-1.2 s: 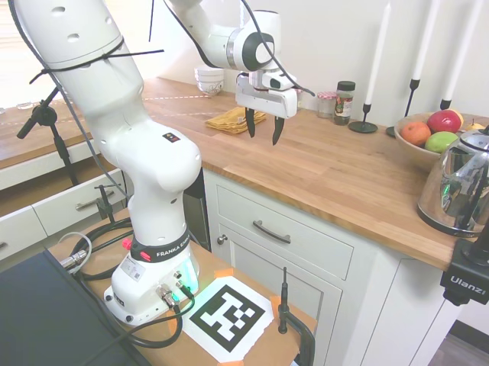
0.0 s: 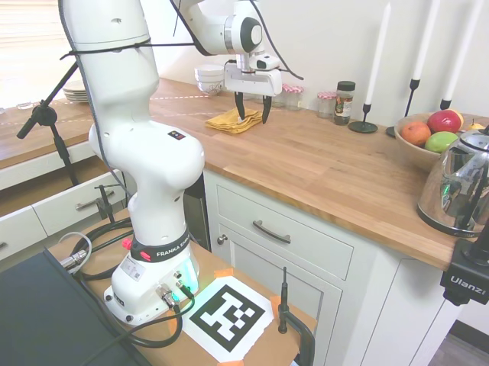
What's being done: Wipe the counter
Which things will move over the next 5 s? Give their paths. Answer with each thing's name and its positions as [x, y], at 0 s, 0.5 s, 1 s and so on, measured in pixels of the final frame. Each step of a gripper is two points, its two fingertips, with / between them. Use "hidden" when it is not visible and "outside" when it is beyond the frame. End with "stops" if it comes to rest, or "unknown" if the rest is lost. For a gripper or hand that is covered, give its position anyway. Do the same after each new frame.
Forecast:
folded yellow cloth: [235, 120] [235, 120] [235, 120] [235, 120] [236, 120] [237, 120] [240, 120] [241, 120] [247, 121] [264, 125] [291, 132]
gripper: [264, 119]/[244, 116] [252, 110]/[234, 107] [251, 113]/[233, 111] [250, 122]/[232, 120] [252, 125]/[234, 122] [250, 125]/[235, 123] [250, 125]/[242, 123] [247, 124]/[244, 123] [247, 124]/[247, 124] [267, 129]/[267, 129] [295, 138]/[295, 138]

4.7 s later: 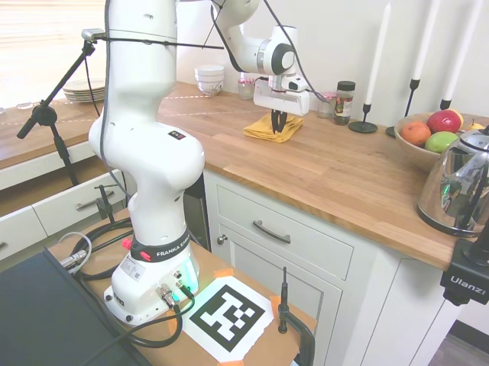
folded yellow cloth: [274, 127] [303, 136] [315, 140] [327, 144] [332, 145] [306, 135] [282, 128] [264, 122] [259, 120] [256, 119] [254, 119]
gripper: [278, 132]/[278, 132] [307, 142]/[307, 142] [334, 153]/[334, 153] [345, 158]/[345, 158] [338, 154]/[338, 154] [310, 142]/[310, 142] [272, 130]/[272, 130] [253, 123]/[253, 123] [247, 121]/[247, 121] stops

